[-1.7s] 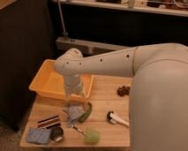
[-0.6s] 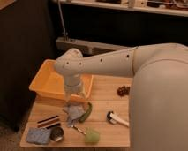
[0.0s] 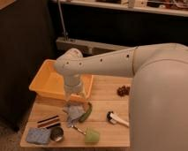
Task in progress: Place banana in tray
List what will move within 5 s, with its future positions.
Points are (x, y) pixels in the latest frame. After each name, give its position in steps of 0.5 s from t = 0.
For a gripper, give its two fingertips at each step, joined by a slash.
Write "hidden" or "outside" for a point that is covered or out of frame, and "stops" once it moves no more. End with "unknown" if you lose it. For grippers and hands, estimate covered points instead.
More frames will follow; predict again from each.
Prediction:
robot's right gripper: (67, 99)/(85, 97) (67, 99)/(85, 97) (80, 95)/(99, 96) (102, 96)/(121, 100) (106, 96)/(125, 101) (106, 96)/(125, 101) (114, 96)/(134, 97) (129, 97)/(149, 97) (131, 98)/(149, 95) (138, 99)/(154, 93) (142, 100)/(156, 95)

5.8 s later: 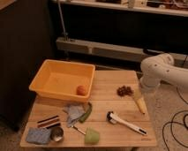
robot's right gripper: (135, 98)/(150, 93) (134, 99)/(150, 95) (133, 100)/(150, 96) (133, 102)/(149, 98) (132, 103)/(147, 99) (132, 103)/(147, 100) (132, 104)/(147, 101) (132, 105)/(147, 102) stops

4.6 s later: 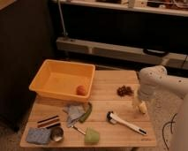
robot's right gripper: (133, 106)/(148, 103) (132, 106)/(147, 103) (132, 106)/(145, 103) (134, 106)/(138, 105) (135, 106)/(136, 105) (133, 105)/(140, 104) (129, 104)/(146, 100) (130, 102)/(147, 98) (134, 103)/(151, 99) (133, 104)/(150, 101) (132, 105)/(148, 102)

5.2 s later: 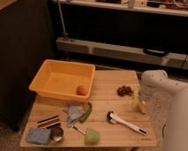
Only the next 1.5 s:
yellow banana: (139, 100) (137, 100) (135, 94) (126, 85)
robot's right gripper: (133, 105)/(145, 103) (137, 105)/(139, 105) (136, 98)/(137, 98) (128, 87)/(129, 87)

